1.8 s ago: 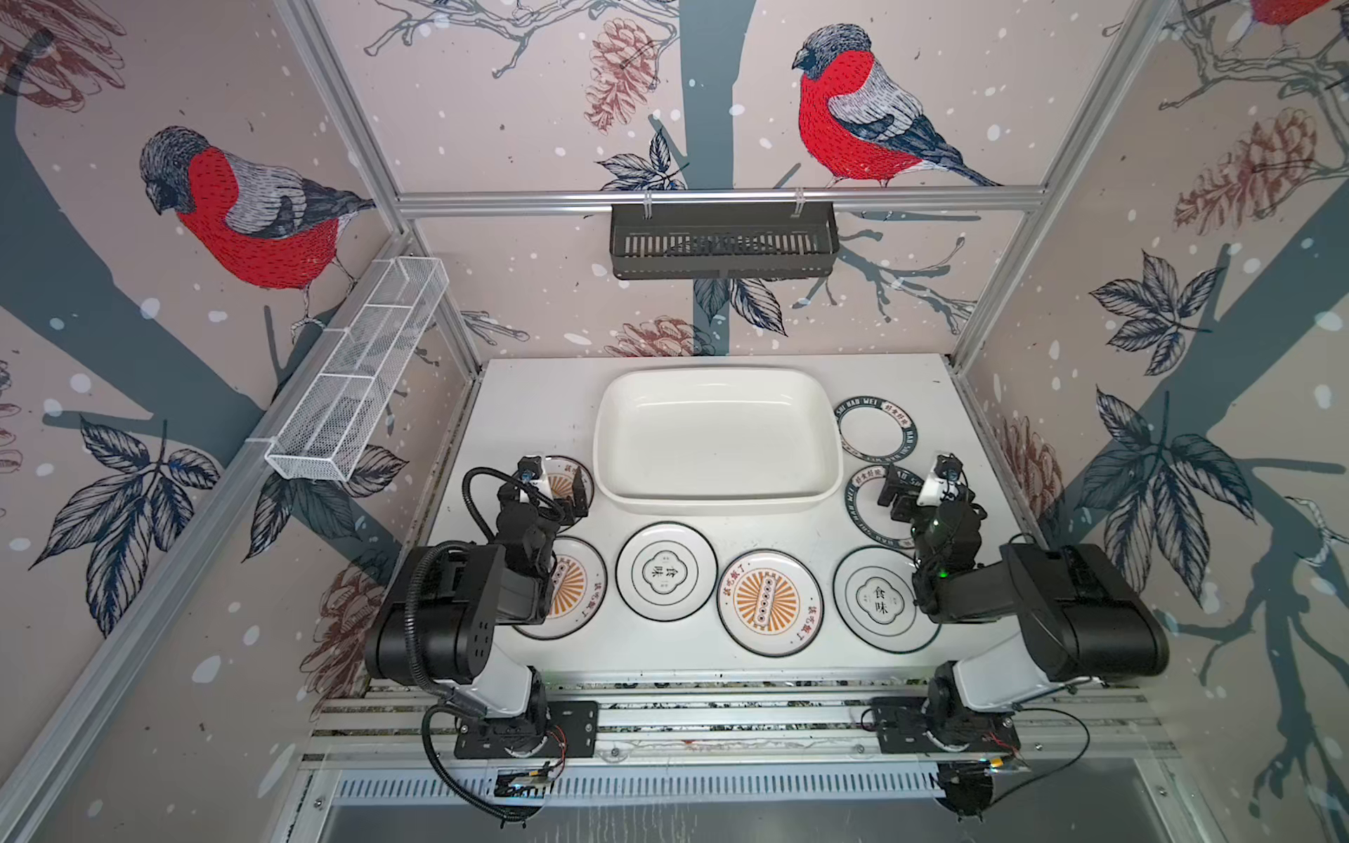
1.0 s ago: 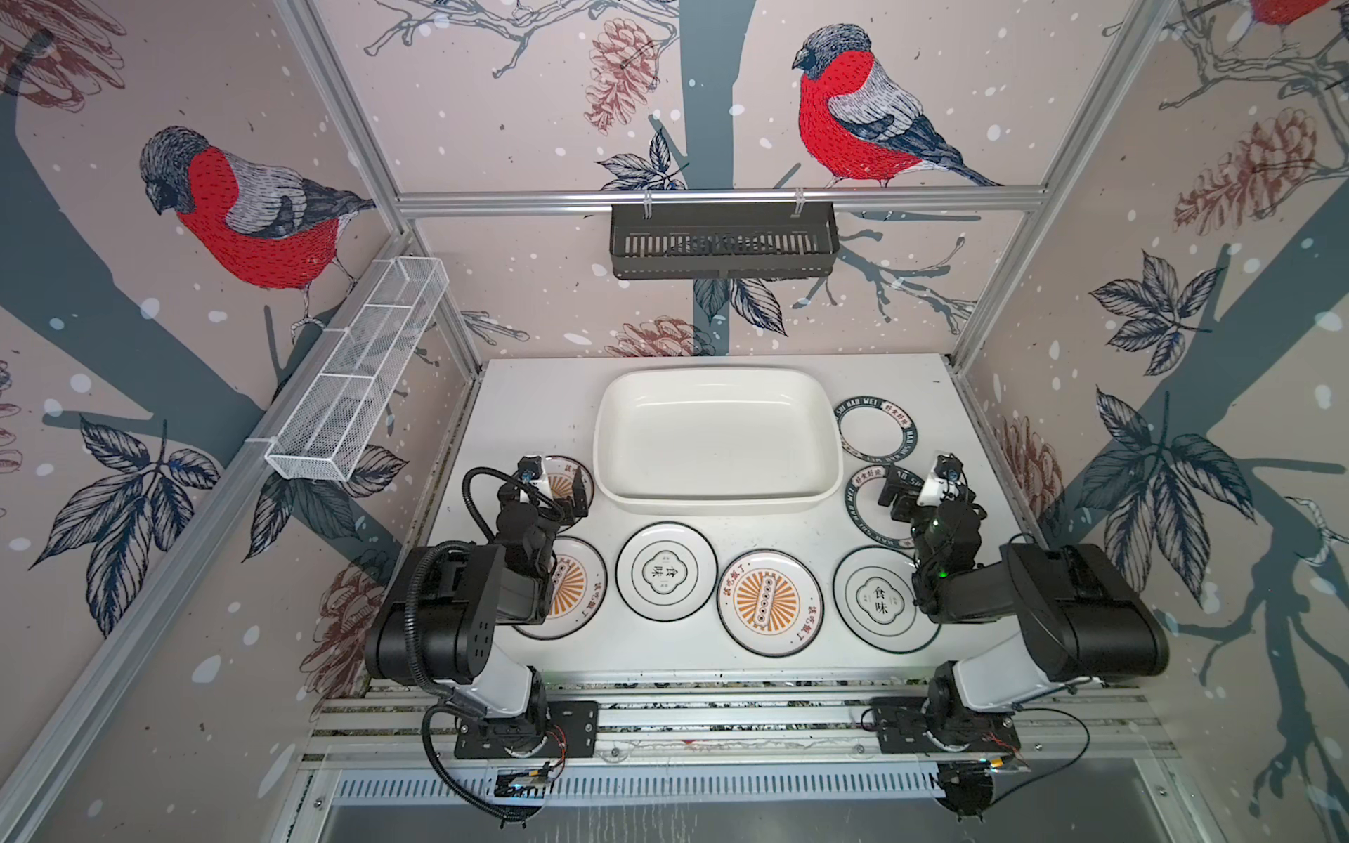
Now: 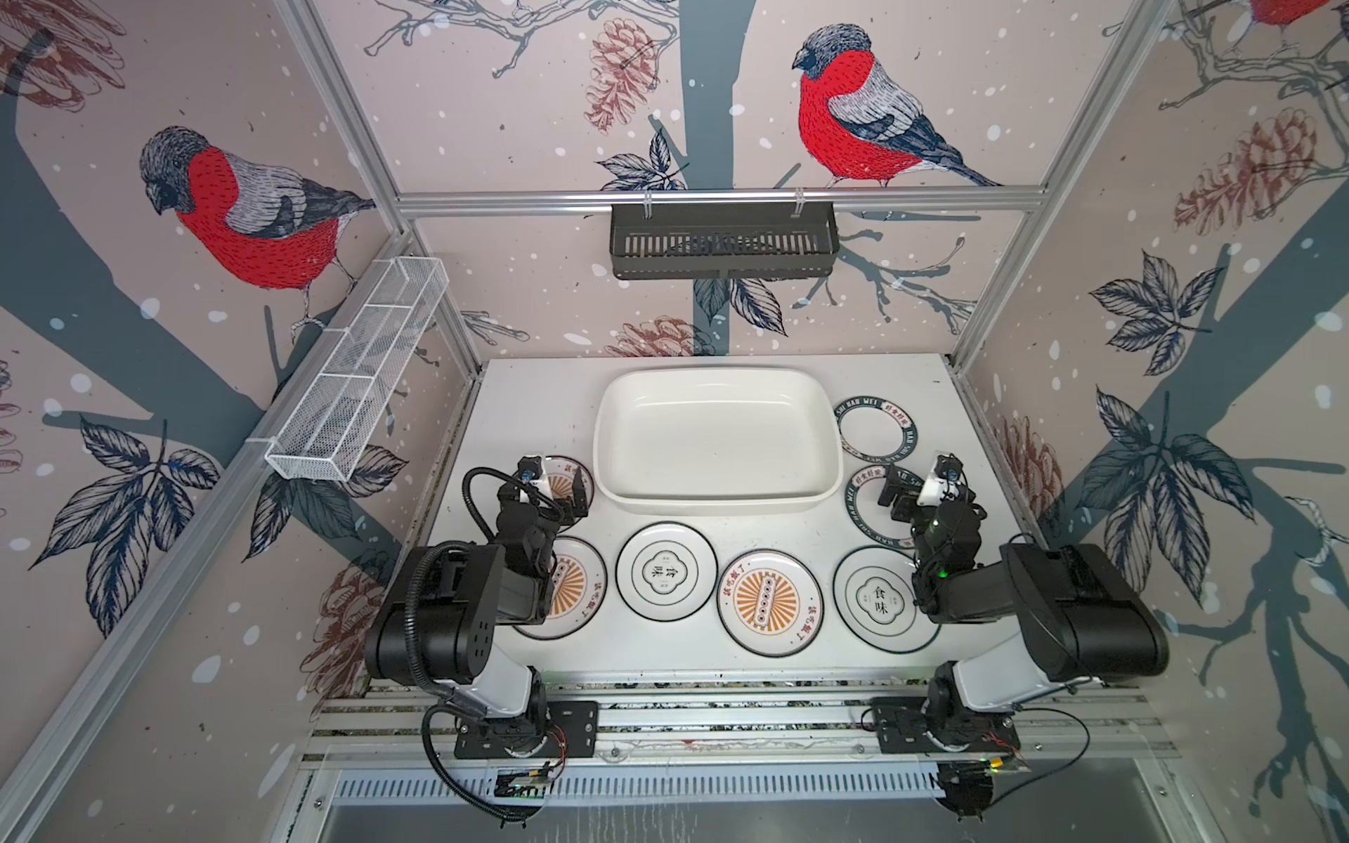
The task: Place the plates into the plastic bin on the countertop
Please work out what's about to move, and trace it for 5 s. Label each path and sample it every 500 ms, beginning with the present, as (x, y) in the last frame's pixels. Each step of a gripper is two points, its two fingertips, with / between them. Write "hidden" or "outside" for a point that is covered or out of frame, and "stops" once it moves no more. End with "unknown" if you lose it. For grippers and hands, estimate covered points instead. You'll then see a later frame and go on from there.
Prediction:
robot's left gripper: (525, 471)/(577, 469) (523, 466)/(575, 464) (515, 441)/(569, 439) (537, 418)/(588, 428) (575, 410)/(620, 431) (579, 392)/(623, 412) (588, 388)/(630, 405) stops
robot's right gripper: (894, 463)/(944, 471) (907, 438)/(960, 452) (912, 428)/(958, 451) (905, 442)/(945, 464) (911, 455)/(939, 478) (919, 466)/(942, 489) (923, 443)/(938, 461) (916, 436)/(926, 452) (908, 431)/(915, 442) stops

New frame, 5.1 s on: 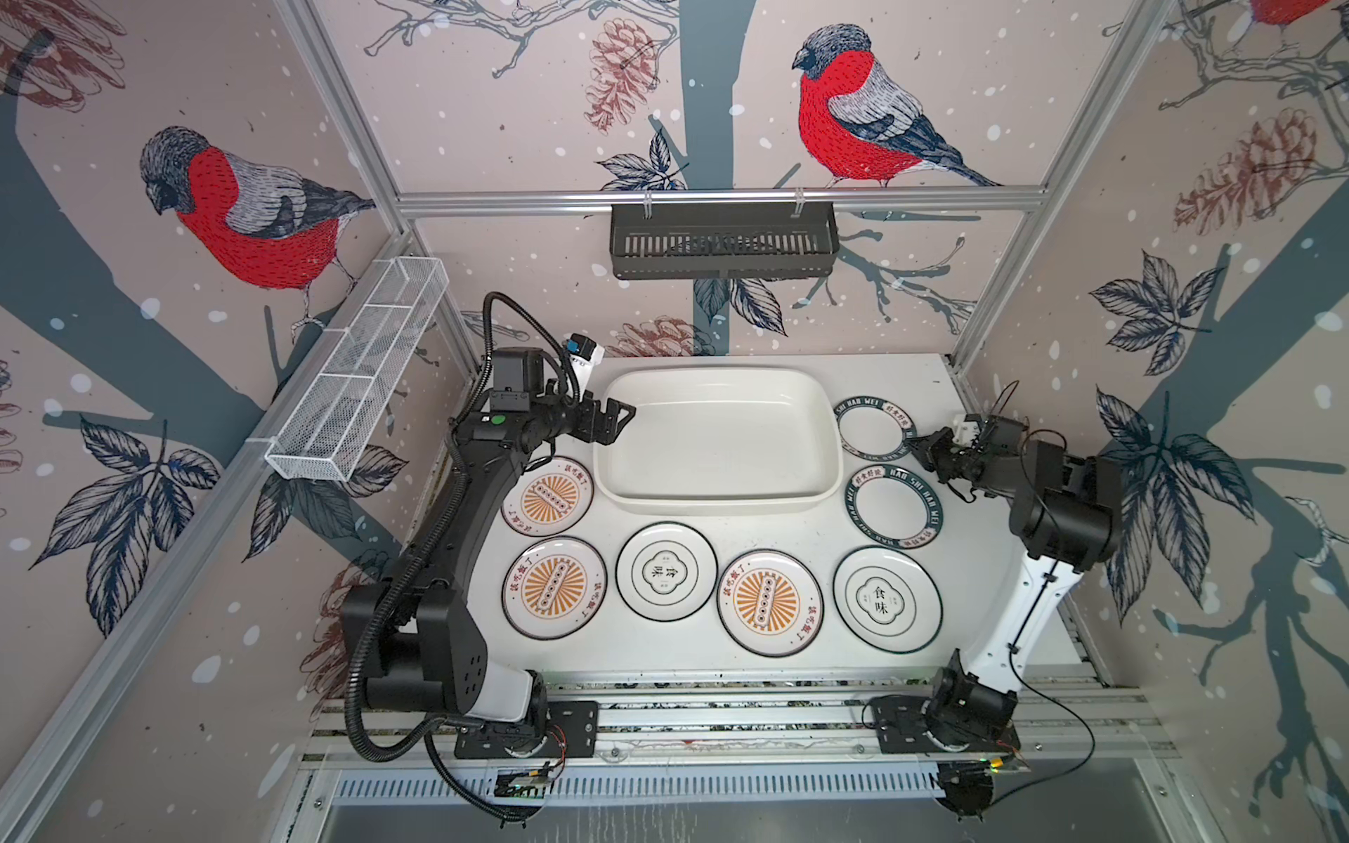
green-rimmed white plate: (873, 428) (890, 401) (884, 381) (820, 386) (712, 417) (660, 436) stops
robot's left gripper: (593, 395)/(633, 410) (583, 388)/(626, 401) (558, 376)/(609, 384) (554, 378)/(605, 385) (564, 375)/(613, 384) (582, 375)/(627, 387) stops
robot's right gripper: (911, 438)/(911, 439) (928, 416)/(928, 417) (938, 390)/(939, 391) (863, 388)/(864, 388) (752, 410)/(753, 410) (697, 425)/(697, 426) (689, 431)/(690, 432) (691, 432)/(692, 432) (687, 432)/(691, 435) (689, 429)/(698, 435) (717, 393)/(729, 399)

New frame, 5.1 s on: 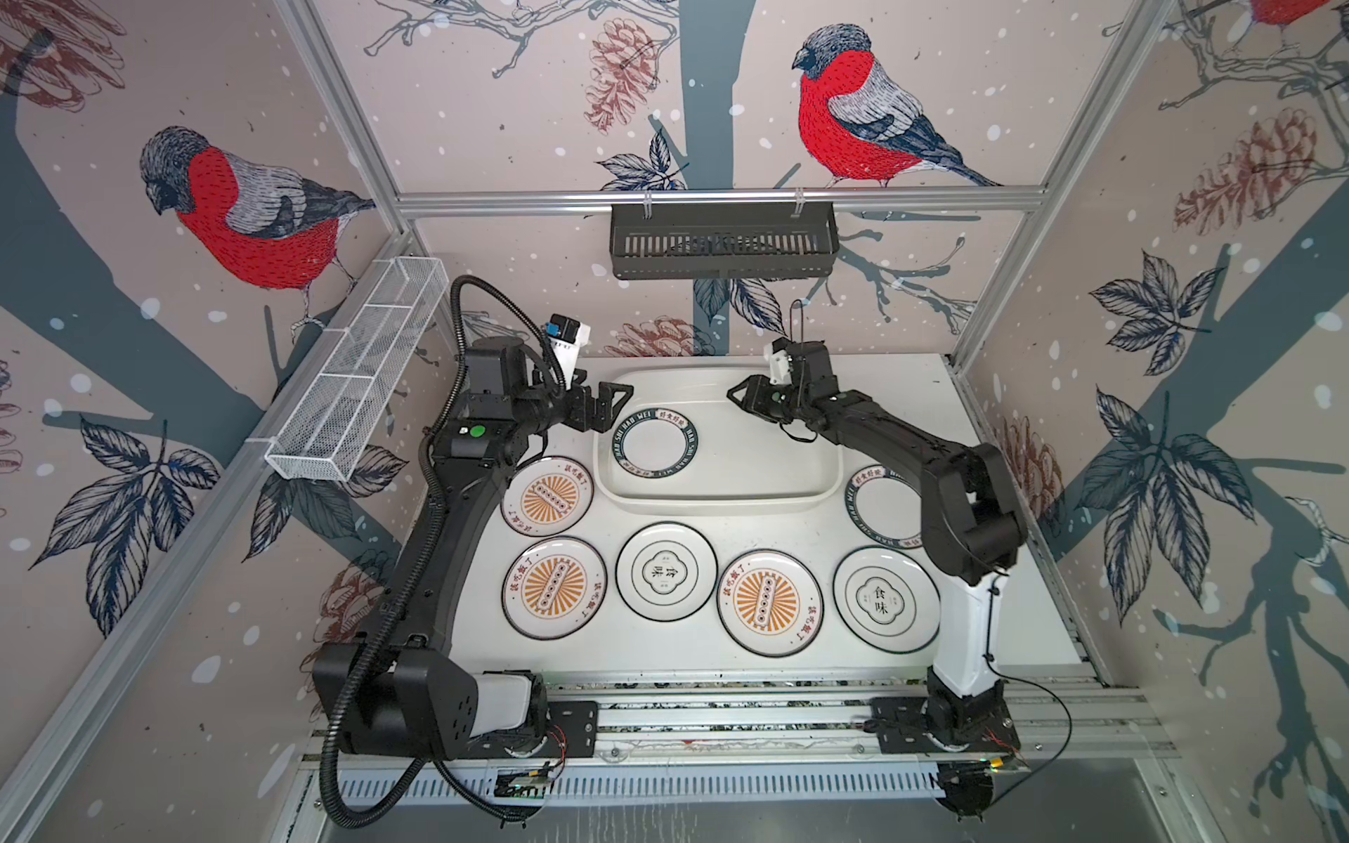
green-rimmed white plate: (894, 506) (894, 506) (894, 506) (894, 506) (894, 506) (894, 506) (894, 506) (892, 506) (897, 505) (911, 504) (934, 485)
robot's left gripper: (587, 374)/(631, 389) (601, 380)/(640, 399) (617, 388)/(652, 408) (621, 391)/(656, 412) (625, 392)/(659, 414) (626, 392)/(661, 414) (633, 396)/(665, 419) (664, 424)/(688, 457) (666, 421)/(691, 455) (663, 415)/(690, 446) (655, 409)/(687, 436)
robot's right gripper: (732, 391)/(744, 397) (879, 450)/(894, 463) (964, 523)/(976, 544) (940, 538)/(948, 557) (928, 537)/(934, 553) (925, 530)/(929, 543) (926, 525)/(928, 535) (925, 527)/(927, 532) (928, 530)/(929, 531) (946, 526)/(946, 527) (970, 509)/(970, 510)

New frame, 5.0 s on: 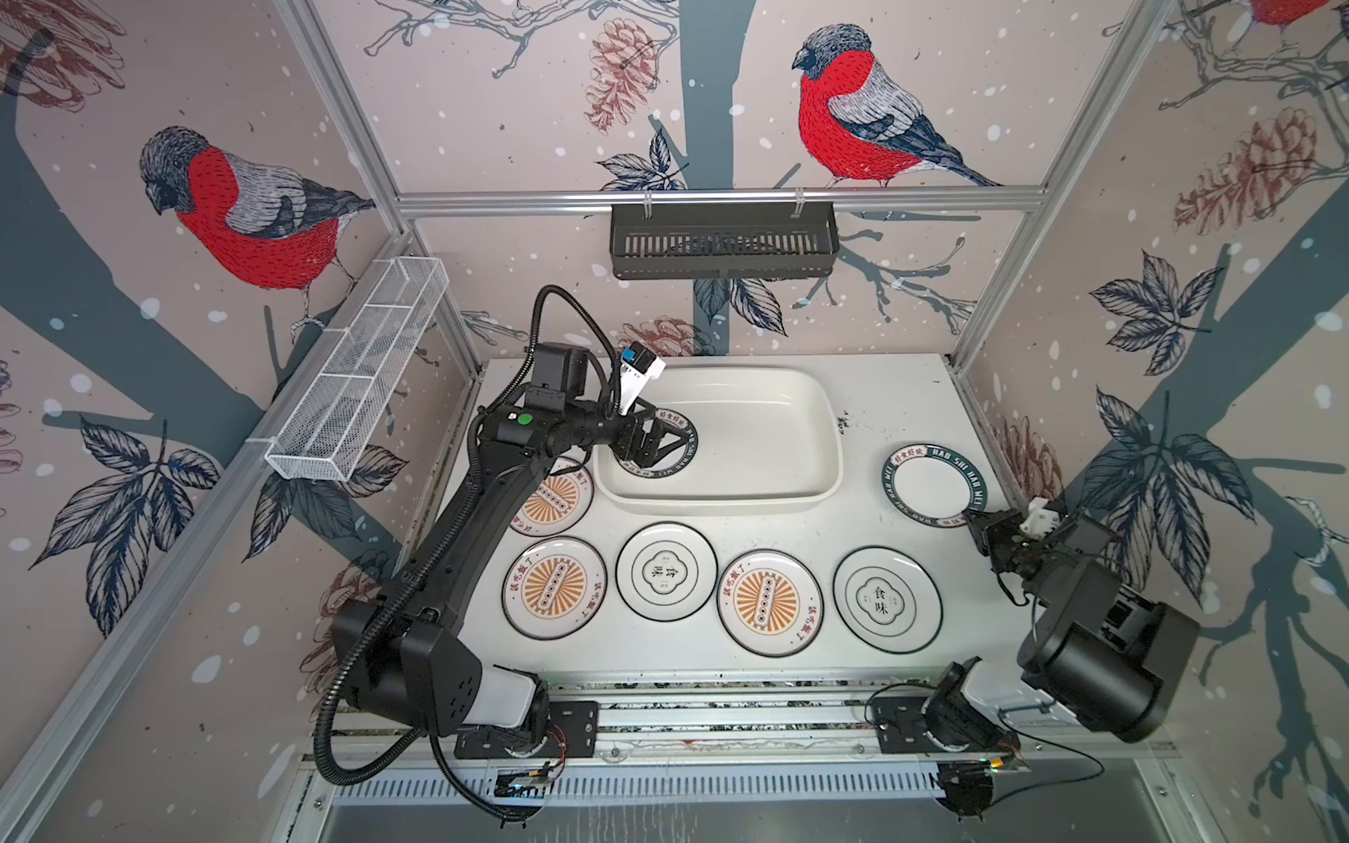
green-rimmed white plate: (934, 485) (927, 457) (867, 439) (807, 421) (744, 424) (693, 431) (667, 438) stops
robot's left gripper: (655, 409)/(687, 436) (633, 402)/(670, 424) (618, 393)/(658, 414) stops
robot's right gripper: (970, 509)/(970, 510) (965, 480)/(965, 481) (939, 436)/(939, 437) (853, 425)/(854, 425) (785, 425)/(786, 426) (725, 429)/(726, 430) (703, 430)/(704, 431) stops

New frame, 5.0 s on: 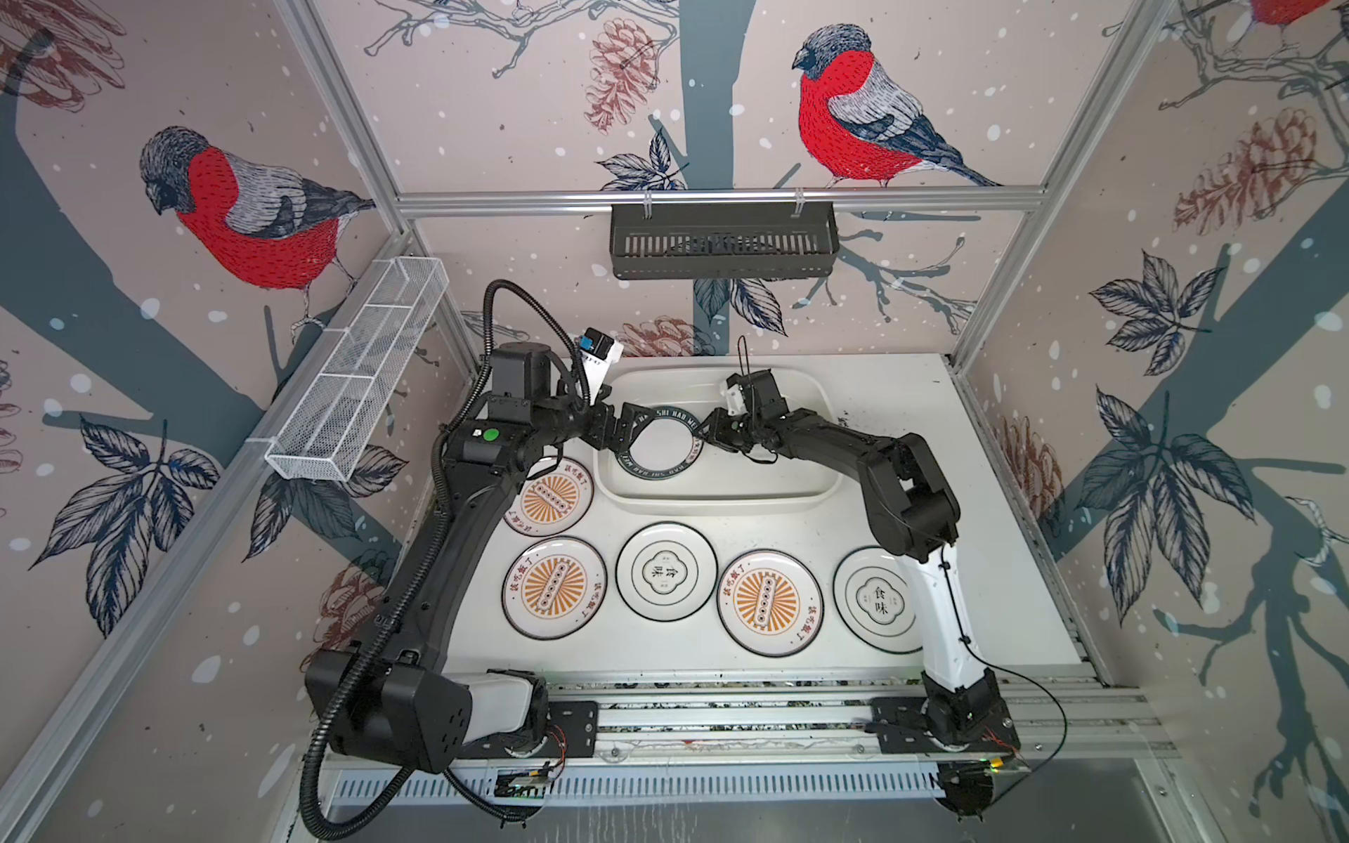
robot's left gripper: (611, 389)/(653, 413) (611, 391)/(653, 414) (611, 391)/(653, 414) (611, 391)/(653, 414) (611, 388)/(653, 412) (616, 382)/(656, 408) (633, 385)/(671, 413) (645, 388)/(680, 417) stops
robot's right gripper: (695, 428)/(703, 432) (691, 433)/(700, 436) (691, 436)/(700, 439) (688, 439)/(698, 442) (709, 403)/(723, 407) (800, 422)/(822, 431) (902, 505)/(928, 533) (922, 562)/(950, 599) (902, 591)/(932, 631) (885, 604)/(914, 644) (880, 600)/(902, 638)

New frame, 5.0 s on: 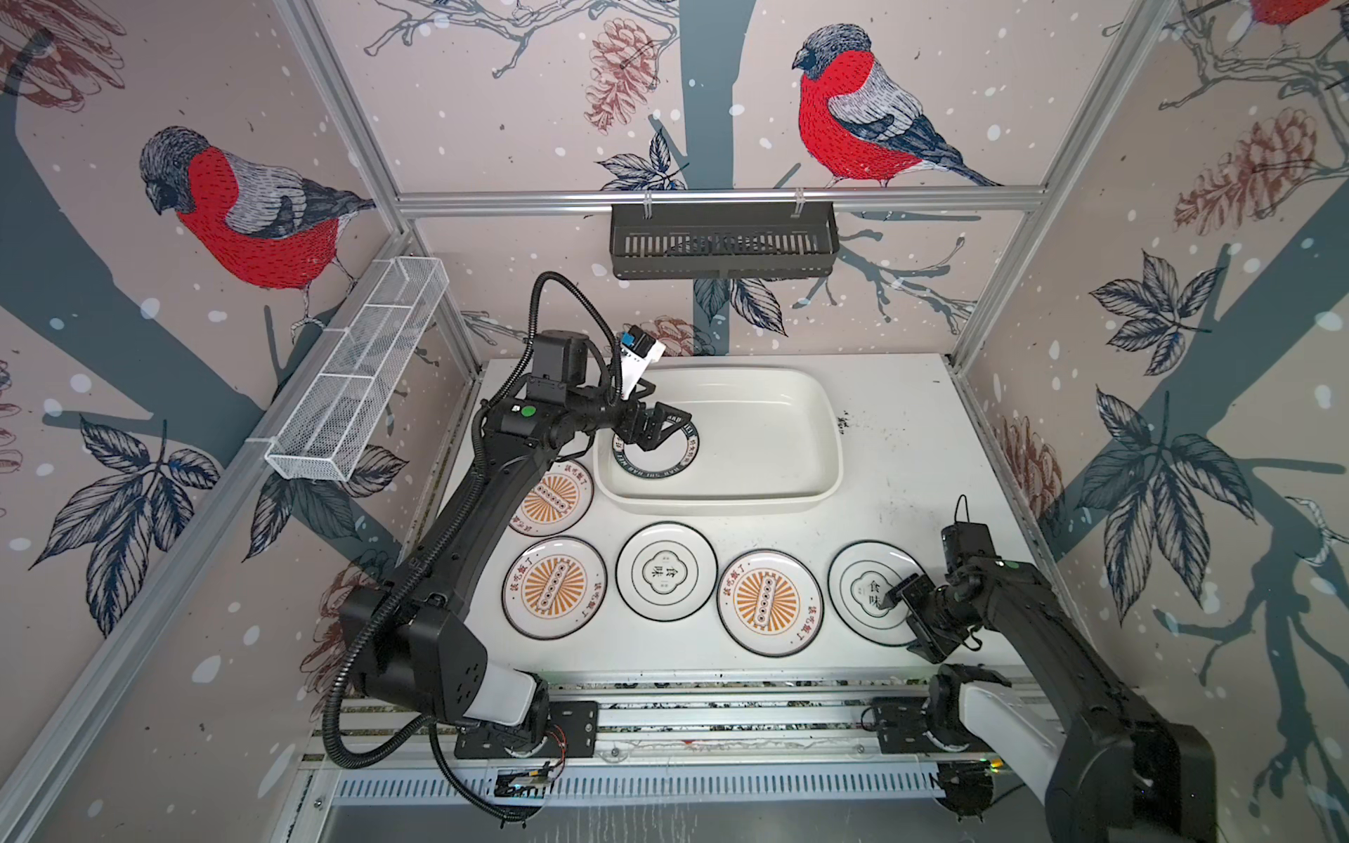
white plate with thin black rings: (881, 592) (866, 570) (858, 554) (856, 548) (856, 544) (856, 546) (856, 546) (857, 546) (872, 544) (895, 536) (919, 512)
robot's right gripper: (879, 600)/(900, 637) (868, 587)/(880, 616) (873, 574)/(880, 595) (877, 574)/(881, 587) (892, 562)/(895, 575) (885, 568)/(888, 577) (887, 572)/(888, 575) (889, 573)/(889, 575) (905, 568)/(905, 569) (928, 557)/(928, 559) (956, 539)/(957, 540)

